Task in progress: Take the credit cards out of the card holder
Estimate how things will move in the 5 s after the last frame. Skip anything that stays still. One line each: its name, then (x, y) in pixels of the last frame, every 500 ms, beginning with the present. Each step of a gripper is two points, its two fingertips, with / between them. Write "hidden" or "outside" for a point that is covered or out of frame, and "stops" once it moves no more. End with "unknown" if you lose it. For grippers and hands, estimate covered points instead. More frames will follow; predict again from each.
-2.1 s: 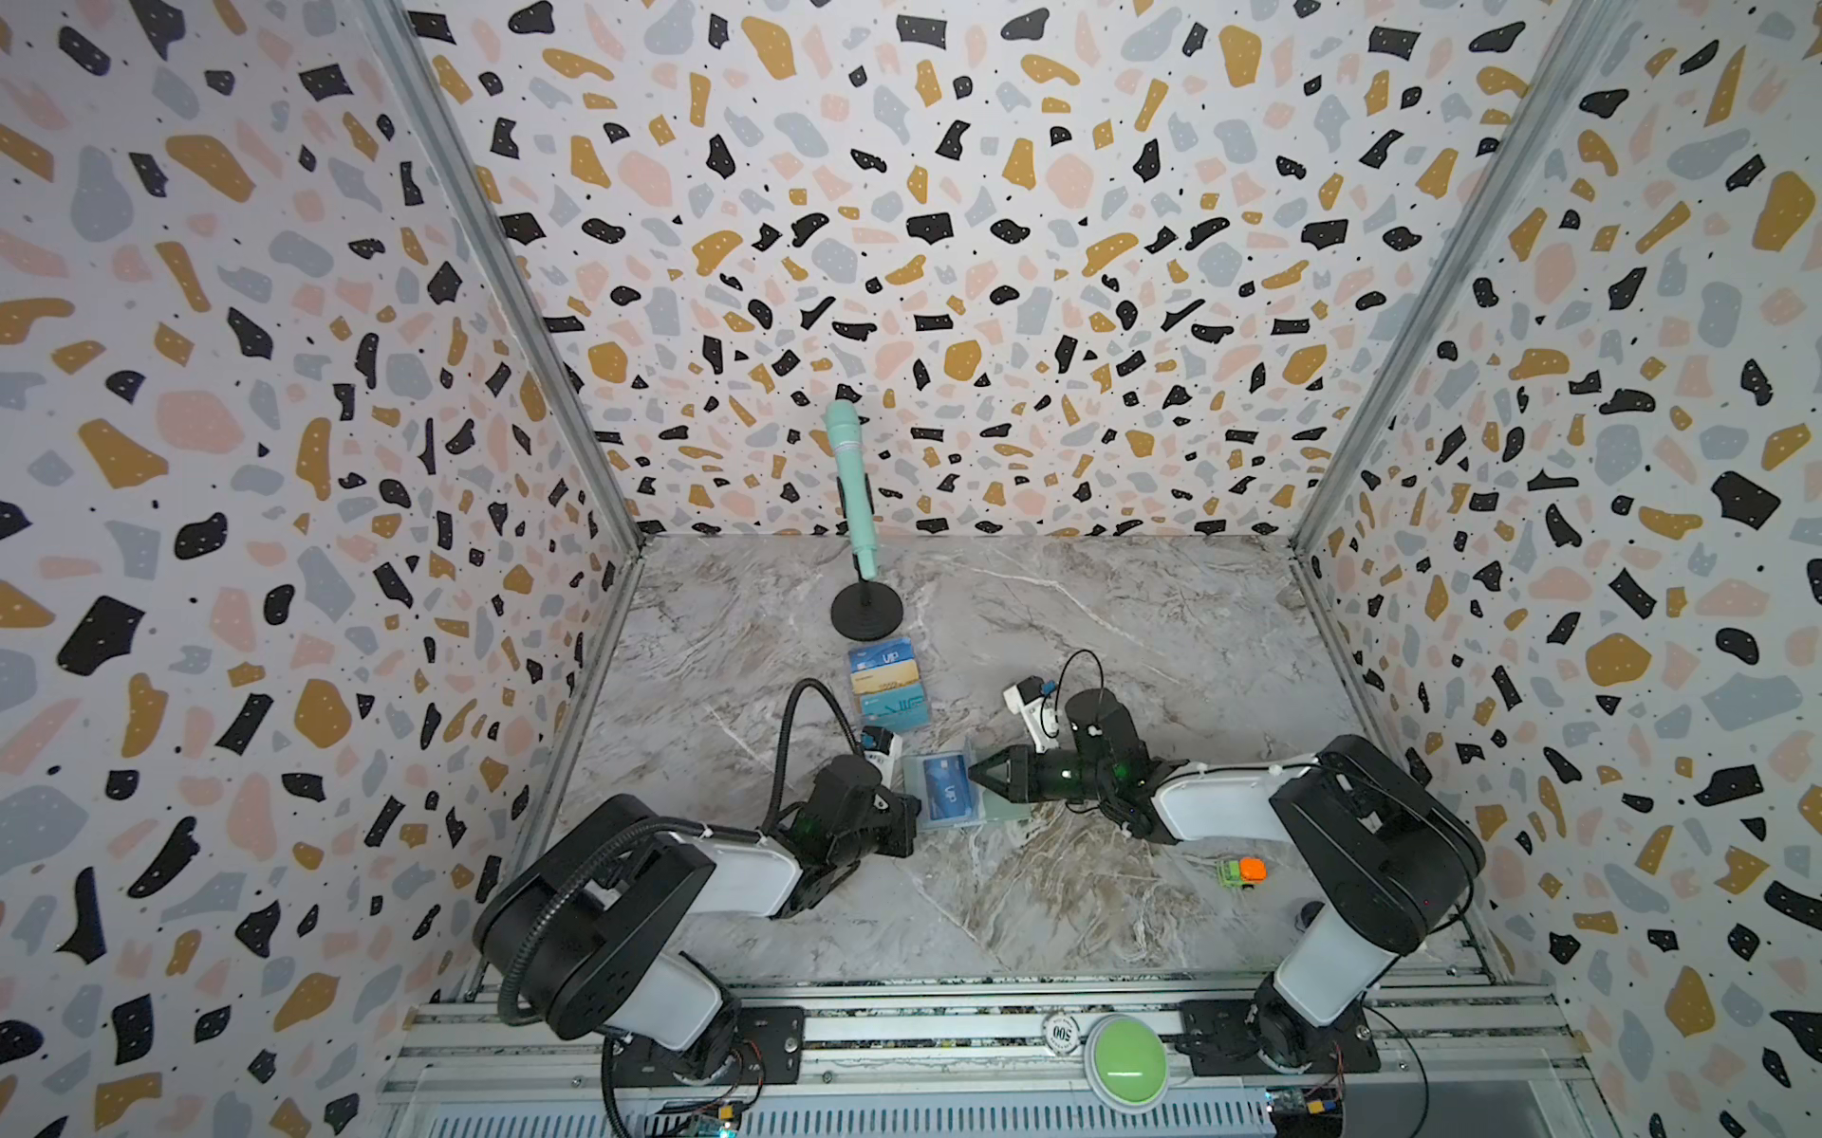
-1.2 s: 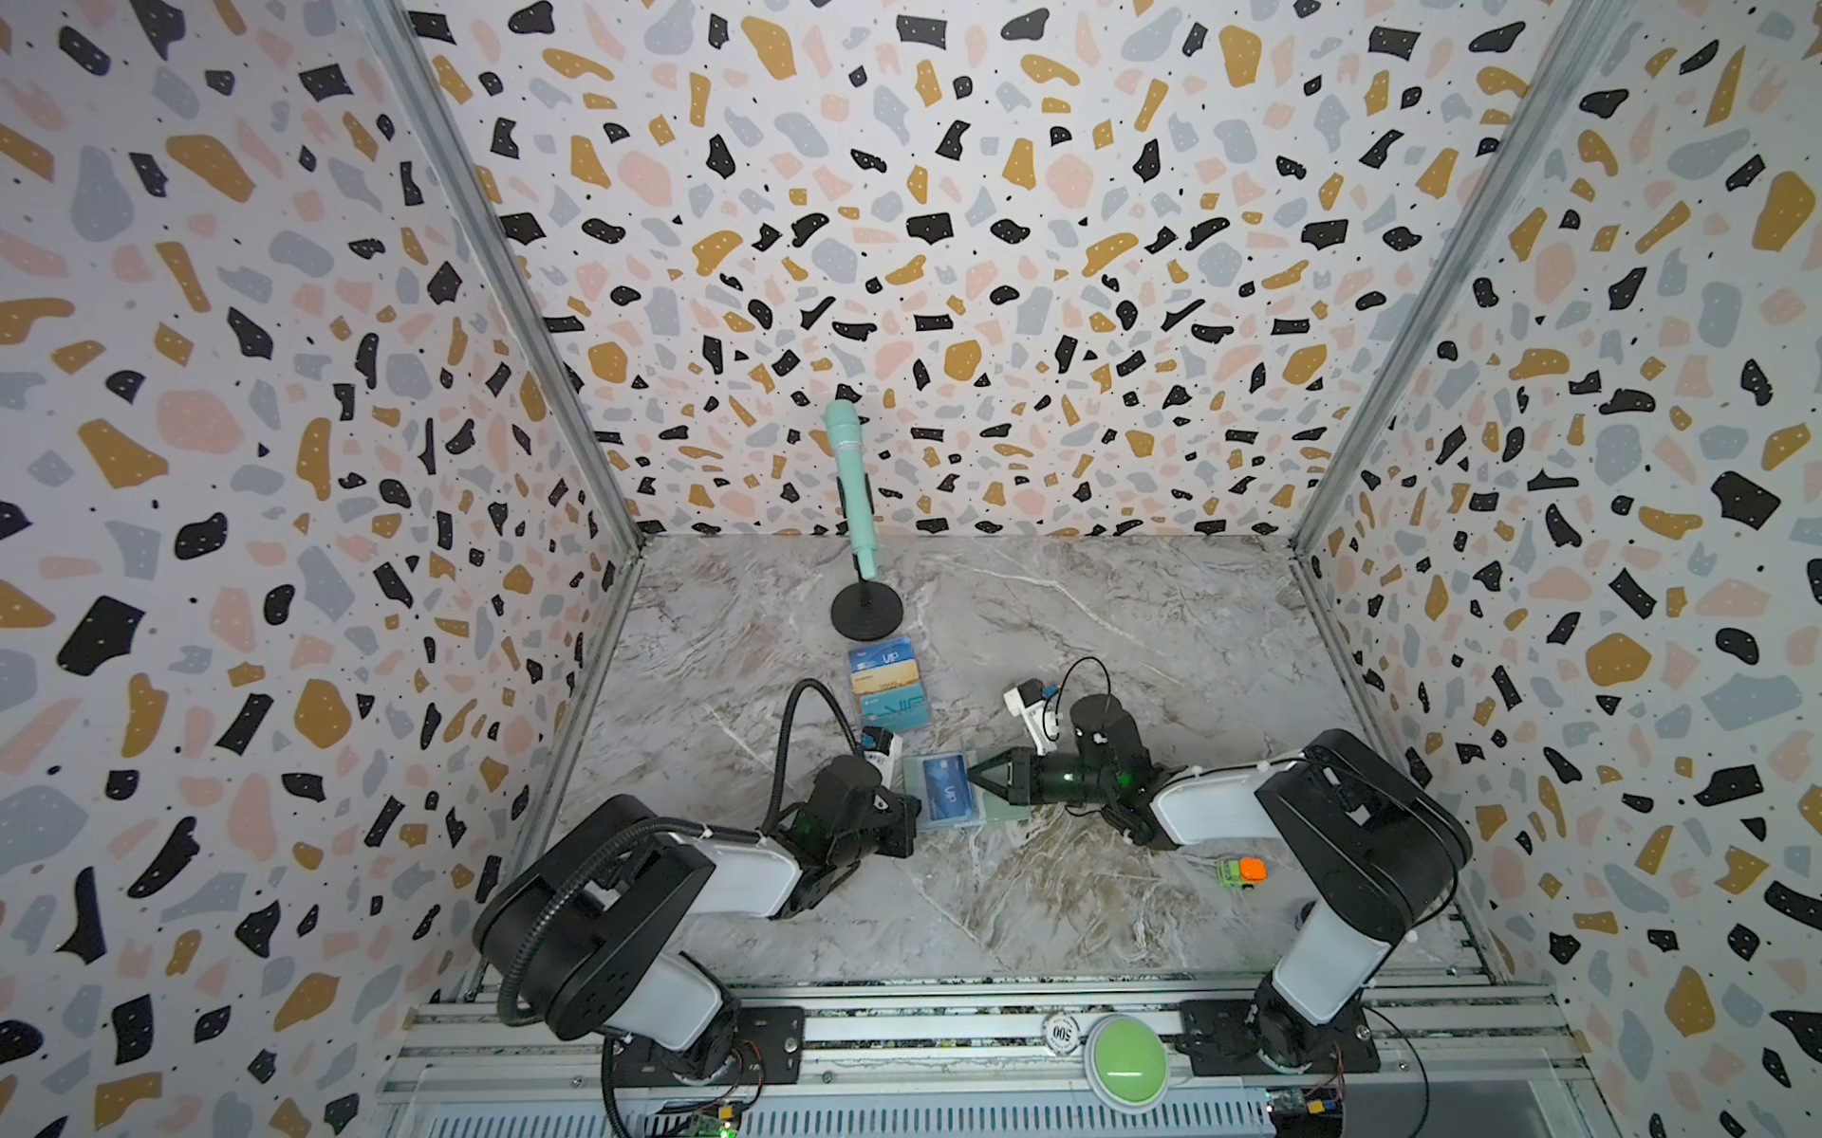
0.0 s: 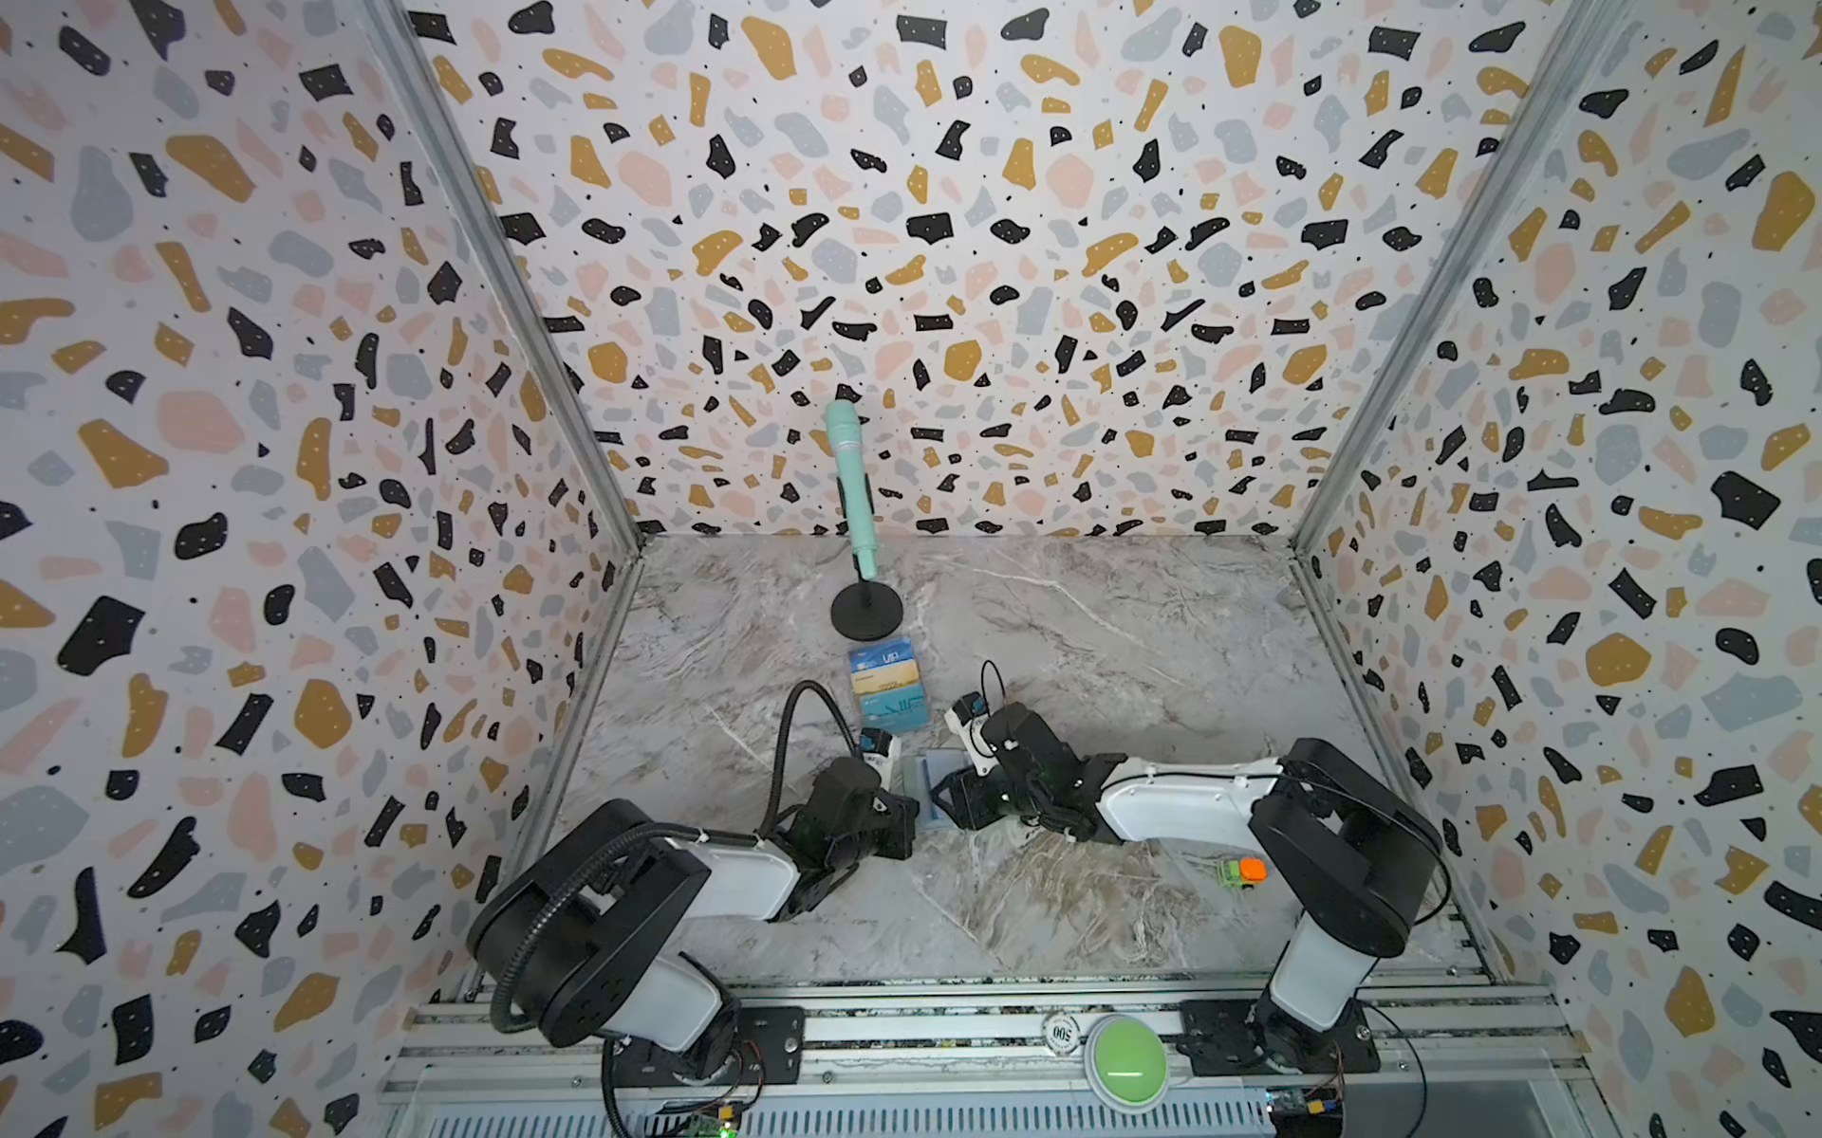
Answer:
robot's right gripper: (932, 789)/(959, 780) (918, 780)/(960, 761) (947, 779)/(984, 765) (987, 780)/(1019, 770) (1009, 772)/(1034, 765) (963, 759)/(987, 752) (952, 772)/(972, 770) (954, 785)/(973, 784) stops

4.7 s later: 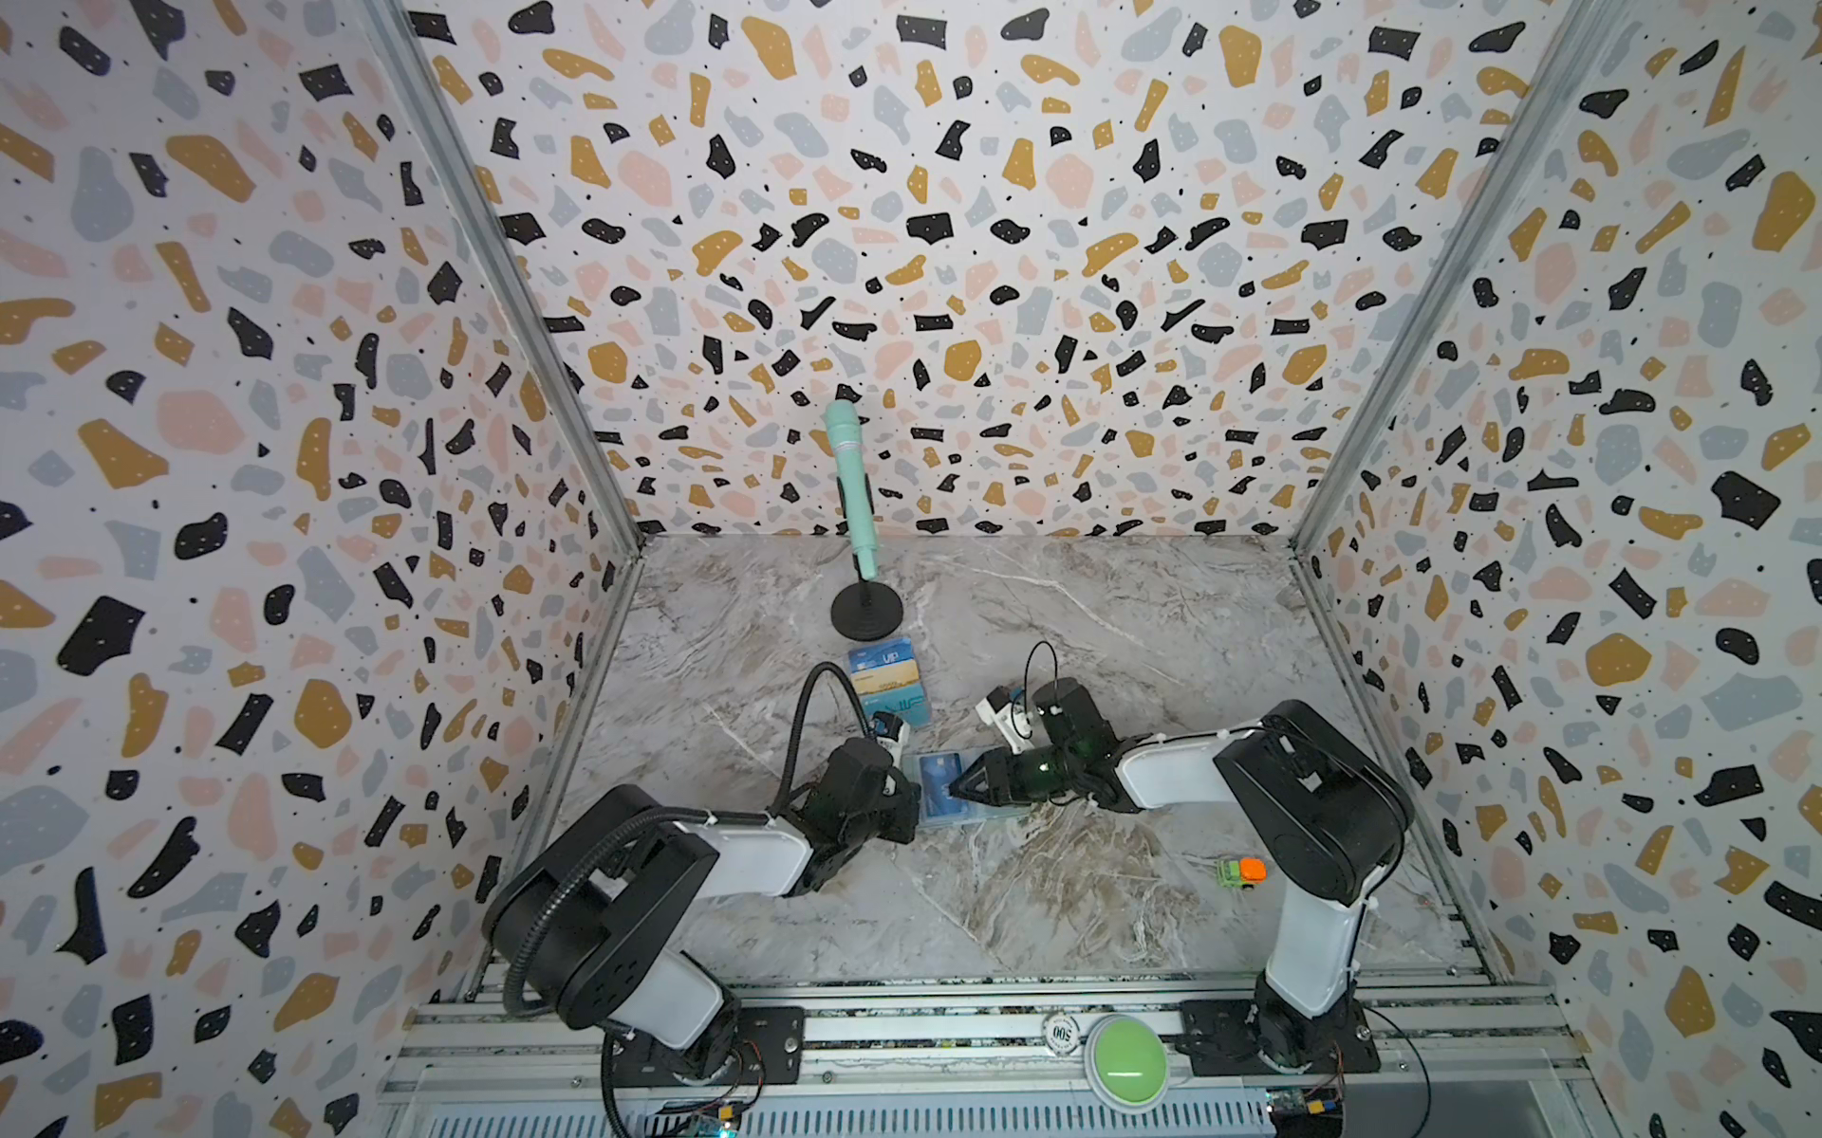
blue VIP credit card: (942, 785) (942, 785) (942, 785) (942, 785) (942, 785) (942, 785) (945, 784) (951, 782) (959, 780) (968, 774) (978, 768)
robot's right gripper: (951, 787)/(964, 789) (948, 786)/(960, 787) (945, 782)/(956, 785) (941, 785)/(951, 787) (937, 789)/(946, 791) (931, 788)/(939, 791) (939, 790)/(946, 793) (948, 788)/(955, 790) (958, 784)/(964, 786) (970, 777)/(973, 778) (985, 773)/(986, 773)

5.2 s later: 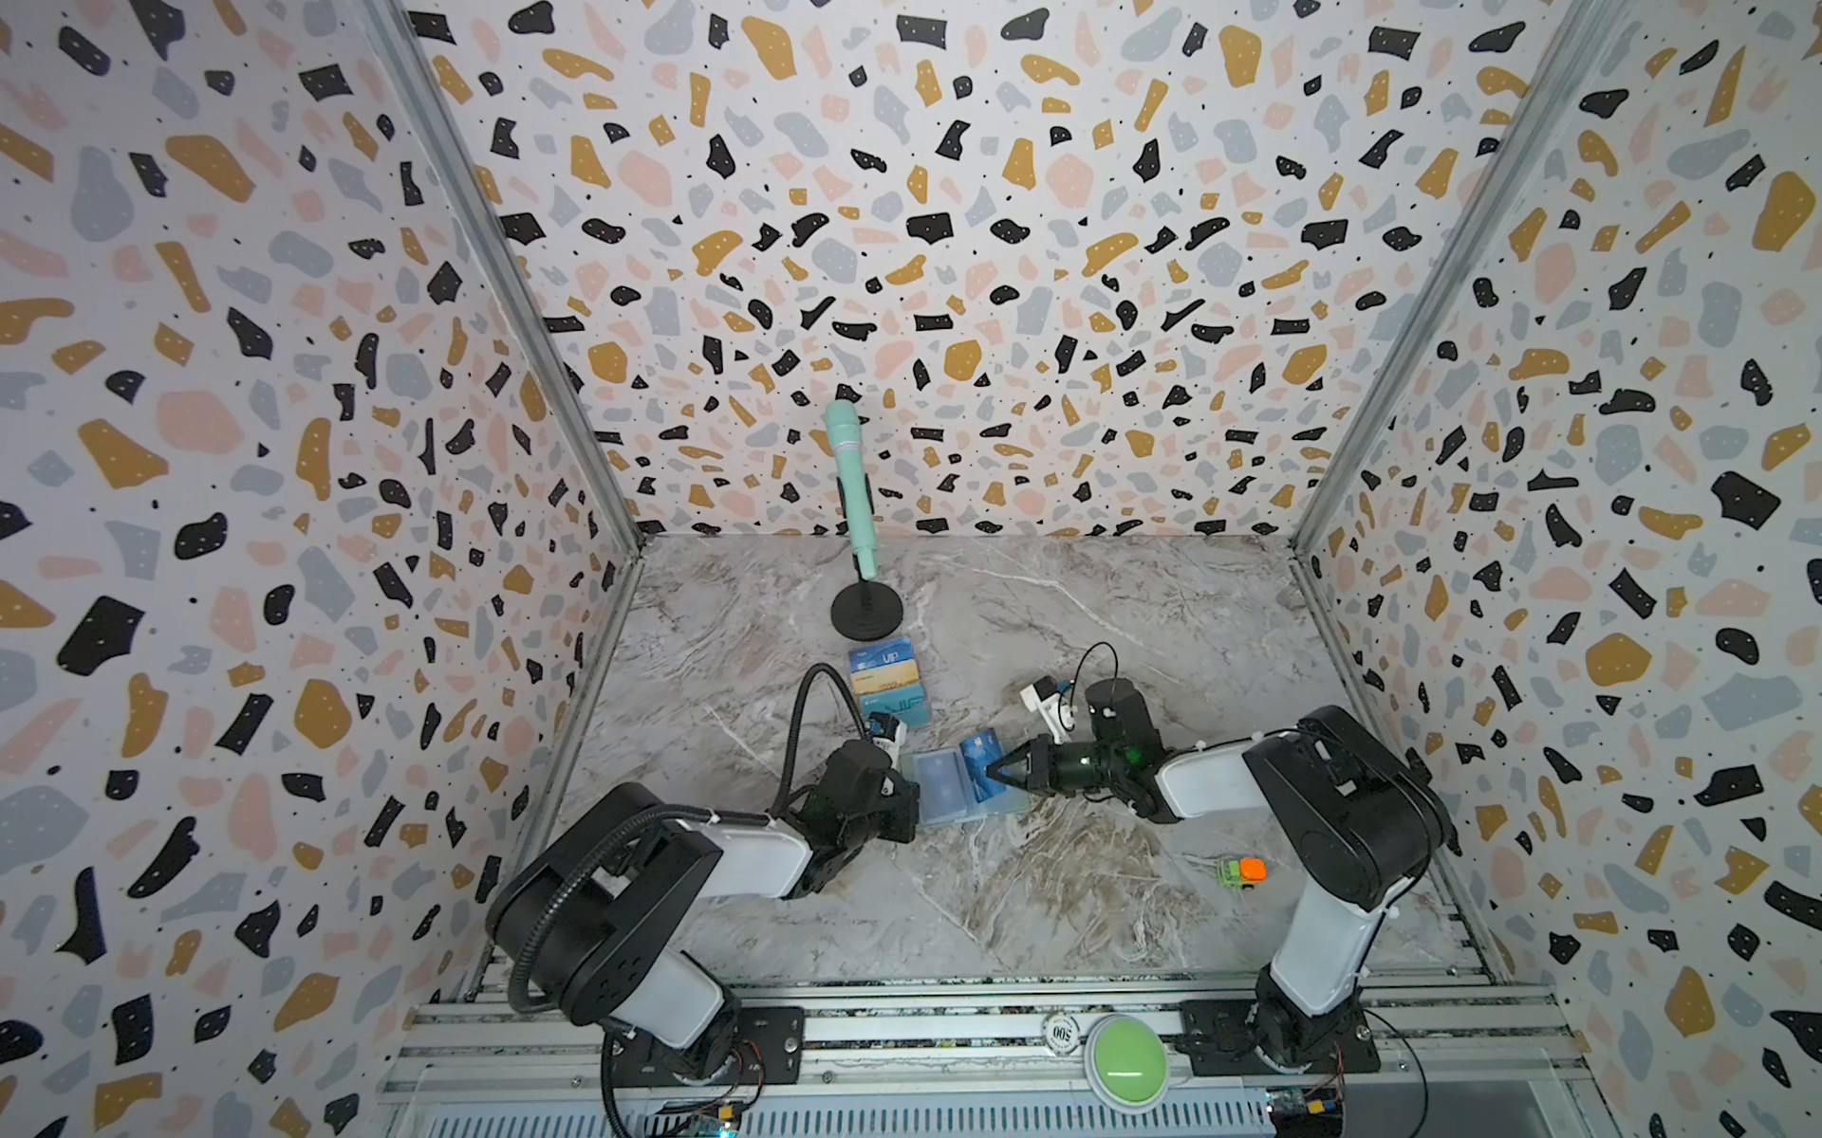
blue VIP credit card: (982, 765) (996, 744) (1009, 736) (1010, 762) (1001, 780) (996, 792) (995, 798) (992, 794) (977, 753) (964, 712) (958, 687)
robot's left gripper: (913, 792)/(913, 792) (902, 793)/(923, 797) (881, 789)/(916, 796) (928, 762)/(964, 783) (965, 764)/(992, 795) (979, 773)/(995, 797) (983, 782)/(990, 794) (984, 782)/(984, 783) (968, 745)/(968, 745) (936, 696)/(936, 696) (929, 683)/(929, 683)
robot's right gripper: (990, 768)/(990, 768) (999, 754)/(999, 754) (1018, 735)/(1018, 735) (1017, 771)/(1017, 771) (1011, 787)/(1011, 787) (1003, 796)/(1003, 796) (1003, 801)/(1003, 801) (1003, 800)/(1003, 799) (1020, 790)/(1019, 764) (1014, 745)/(1017, 720) (986, 718)/(986, 702)

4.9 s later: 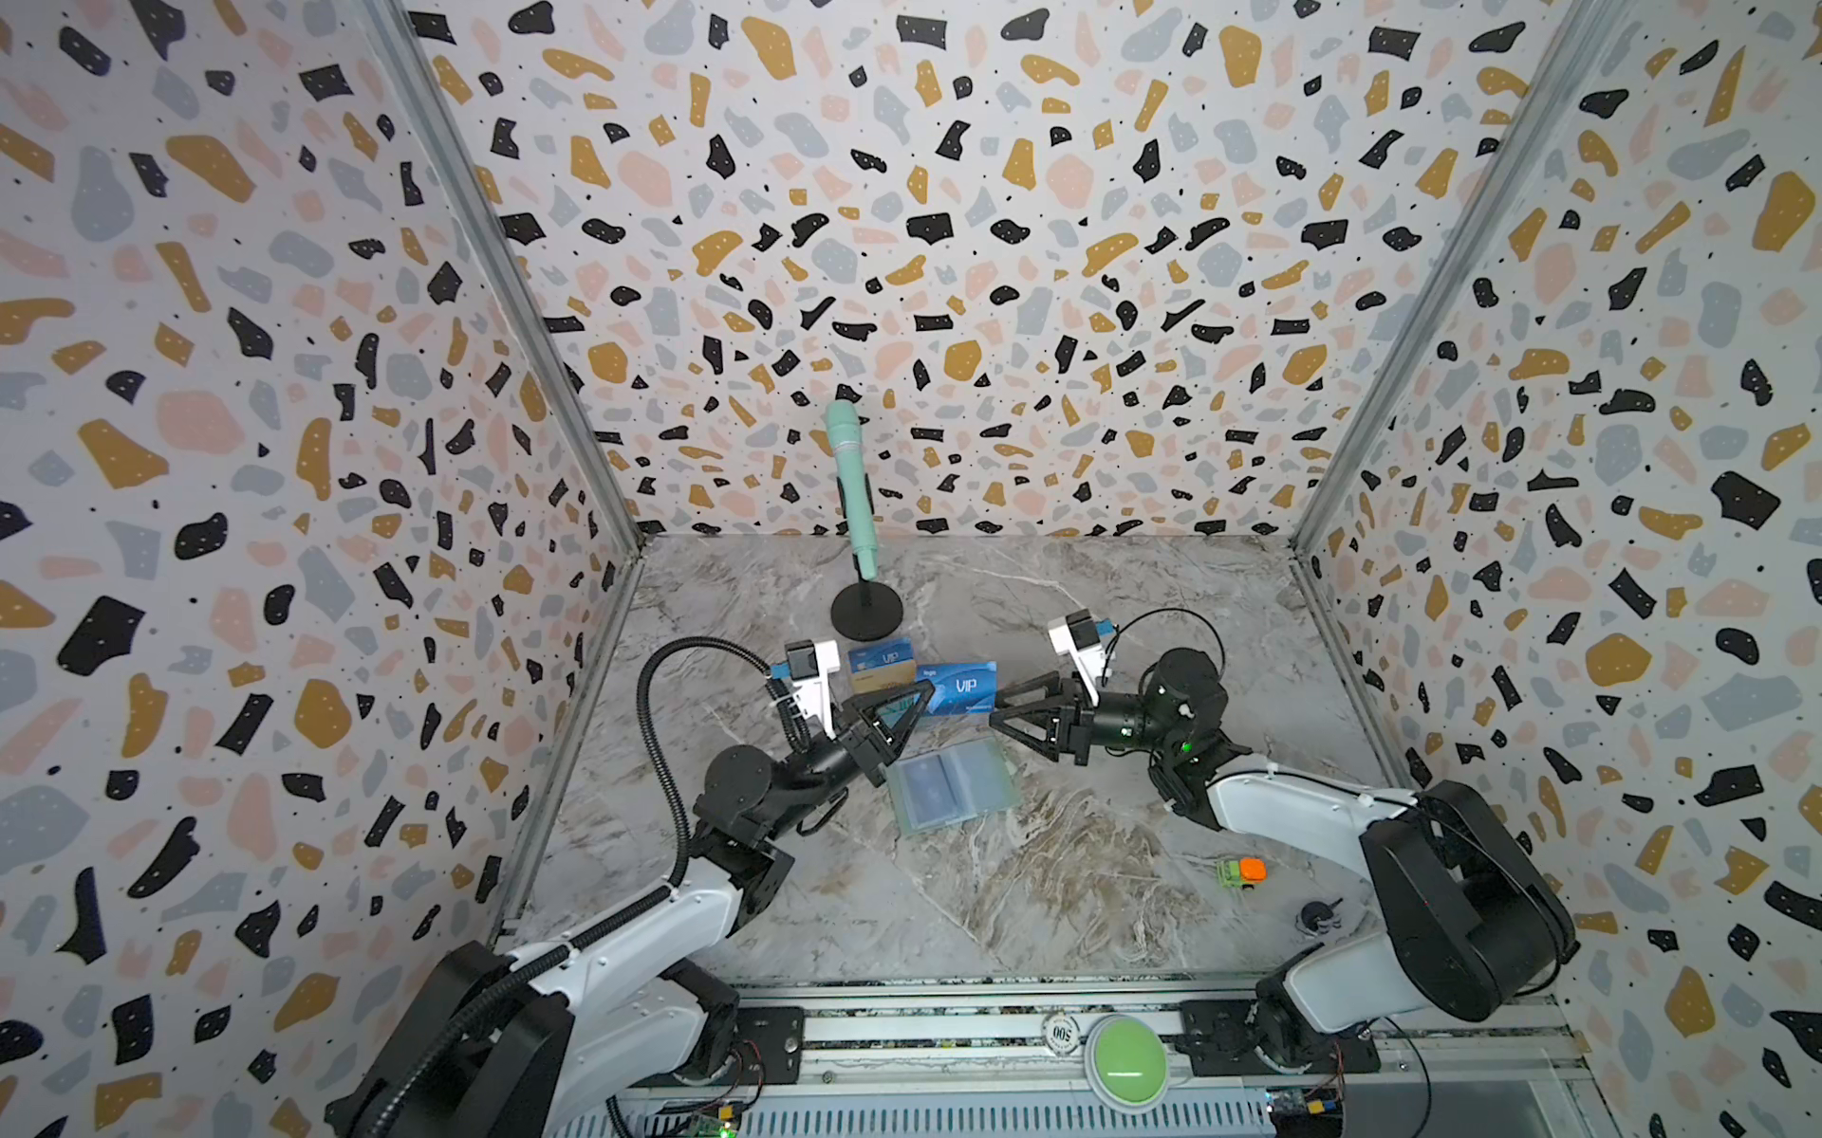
blue VIP credit card: (957, 686) (959, 688) (958, 689) (956, 692) (954, 694) (949, 702) (955, 725) (959, 765) (953, 782) stops
robot's left gripper: (929, 685)/(930, 685) (927, 683)/(928, 684) (931, 688)/(931, 688) (926, 689)/(926, 689) (924, 692)/(924, 693) (904, 685)/(927, 701) (899, 690)/(937, 718) (927, 713)/(957, 755) (935, 746)/(955, 787) (942, 759)/(952, 784) (945, 766)/(951, 779)
robot's right gripper: (992, 721)/(992, 704) (986, 708)/(983, 696) (984, 702)/(982, 696) (980, 710)/(978, 705) (976, 714)/(976, 713) (975, 718)/(975, 718) (980, 734)/(980, 734) (988, 778)/(988, 778) stops

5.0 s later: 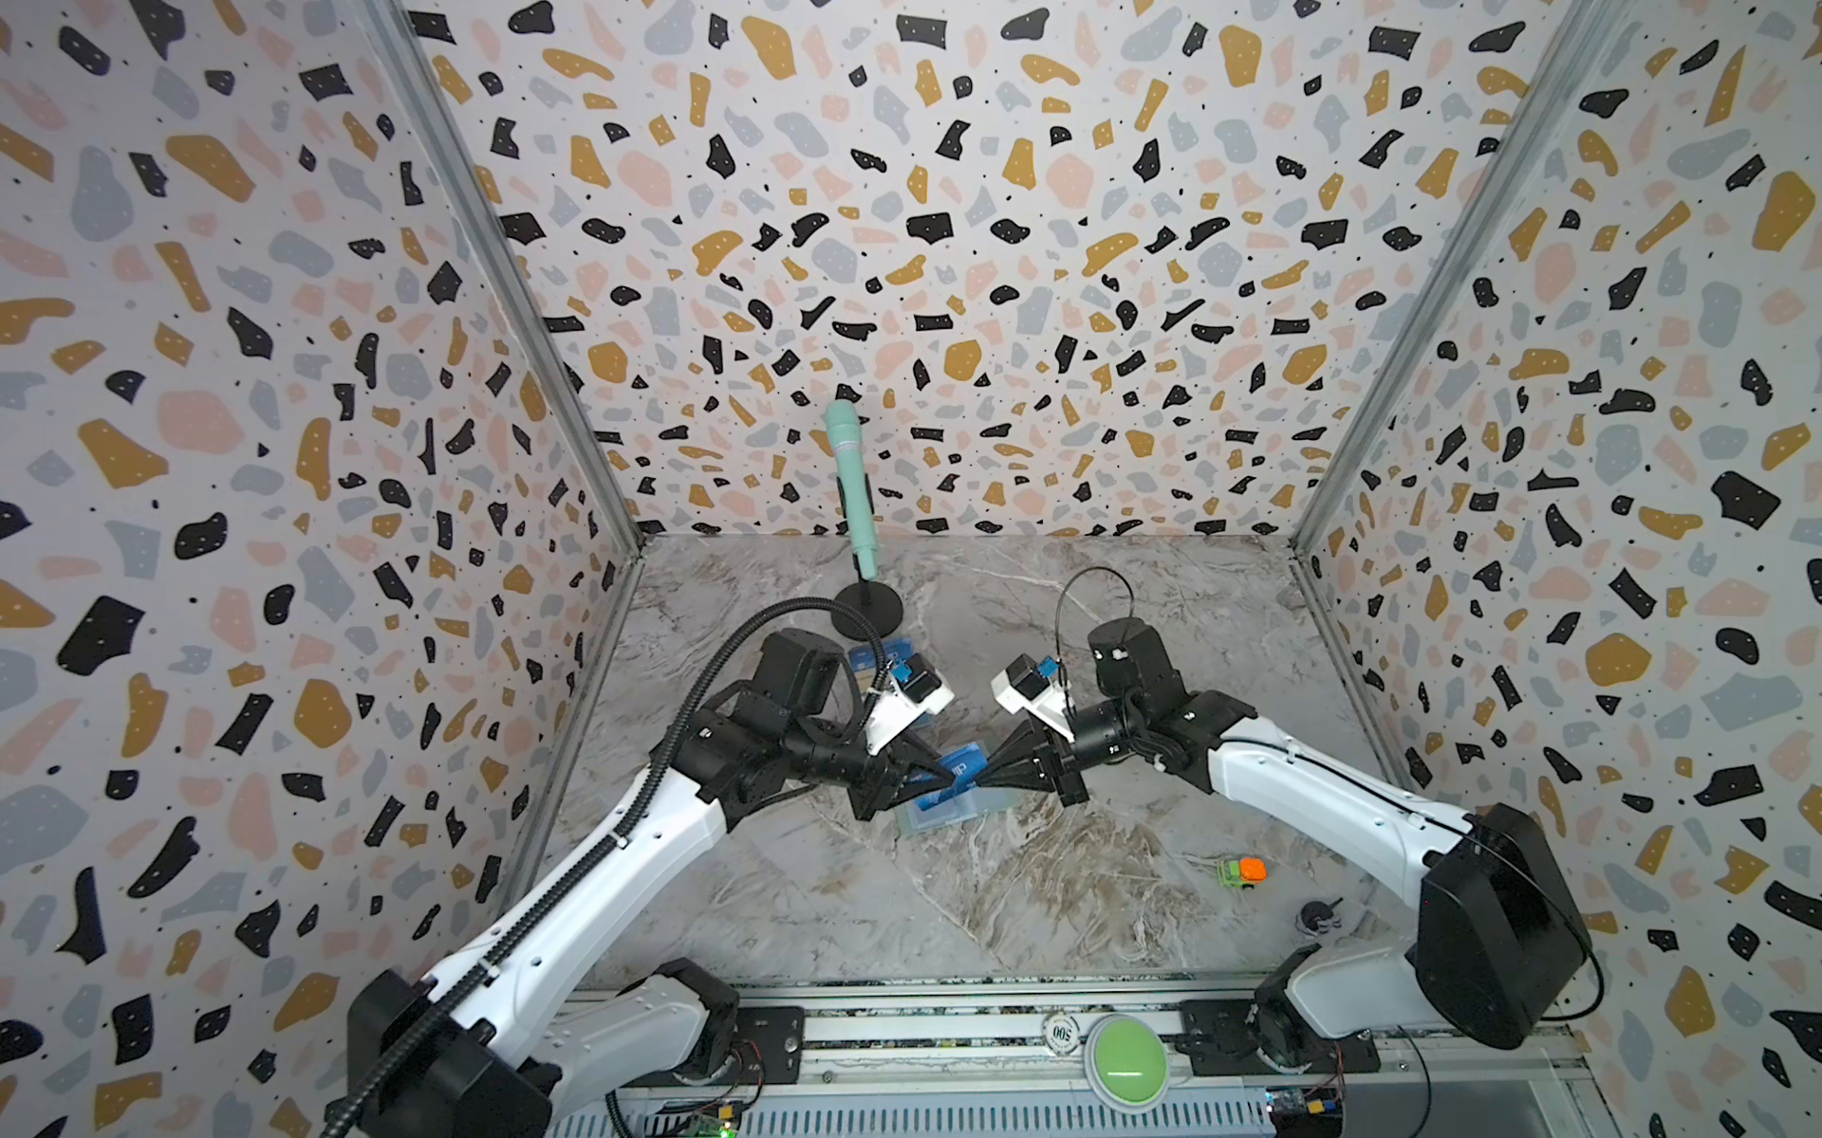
blue VIP credit card: (948, 777) (948, 775) (948, 772) (931, 744) (901, 696) (887, 656) stops
robot's left gripper: (945, 765)/(951, 779) (947, 771)/(949, 774) (947, 767)/(947, 768) (933, 742)/(934, 743) (902, 704)/(902, 705) (886, 657)/(887, 657) stops
robot's right gripper: (975, 781)/(975, 781) (975, 780)/(975, 780) (976, 770)/(975, 764) (990, 755)/(994, 730) (1014, 735)/(1036, 702) (1032, 713)/(1073, 682) stops

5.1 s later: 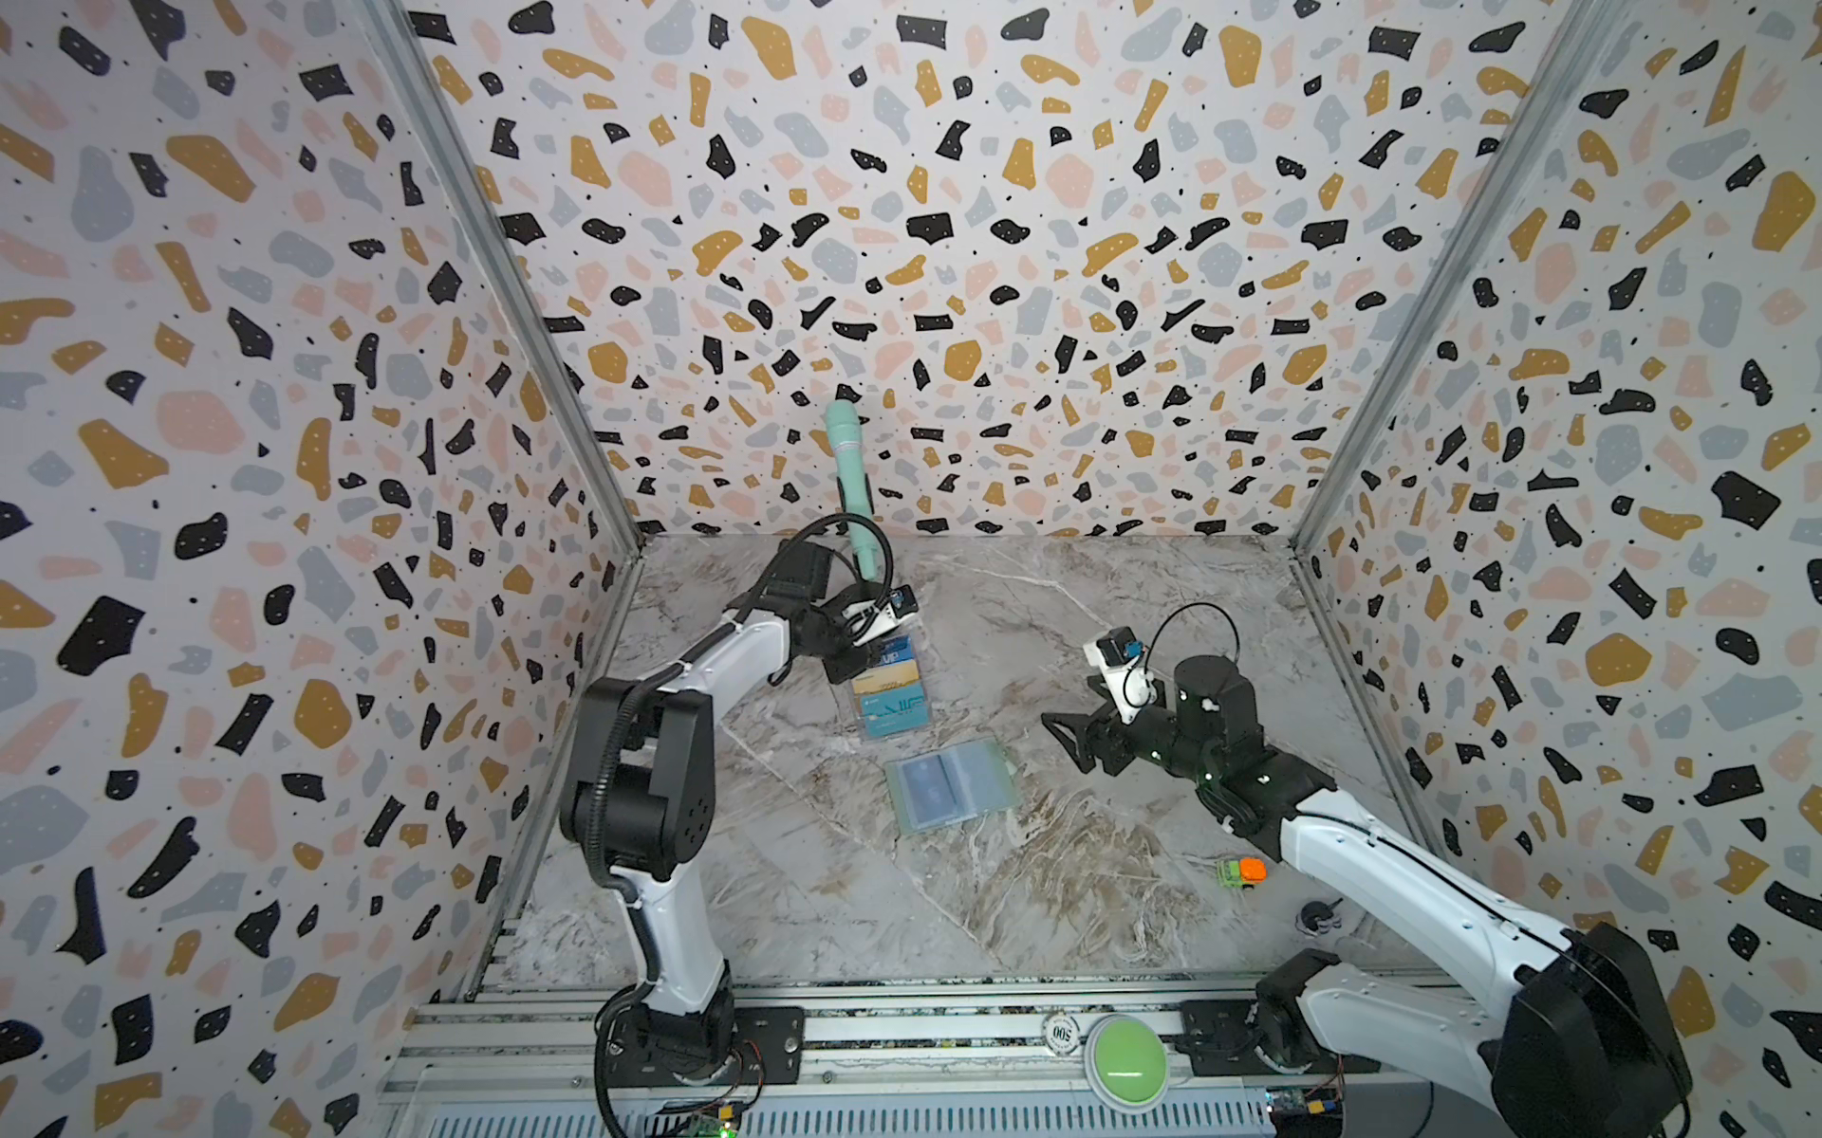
robot's left gripper: (881, 647)/(881, 647) (884, 653)/(885, 653) (883, 654)/(884, 656) (881, 652)/(883, 658) (880, 648)/(883, 656) (874, 635)/(882, 651) (859, 615)/(873, 640) (839, 618)/(874, 650) (823, 662)/(870, 675) (834, 715)/(875, 718) (881, 760)/(896, 761)
robot's right gripper: (1044, 717)/(1087, 684) (1043, 719)/(1086, 686) (1043, 719)/(1085, 686) (1042, 720)/(1084, 686) (1043, 719)/(1085, 686) (1043, 720)/(1085, 687) (1042, 721)/(1085, 689) (1046, 734)/(1089, 702) (1027, 752)/(1067, 720) (992, 775)/(1032, 743) (960, 788)/(998, 757)

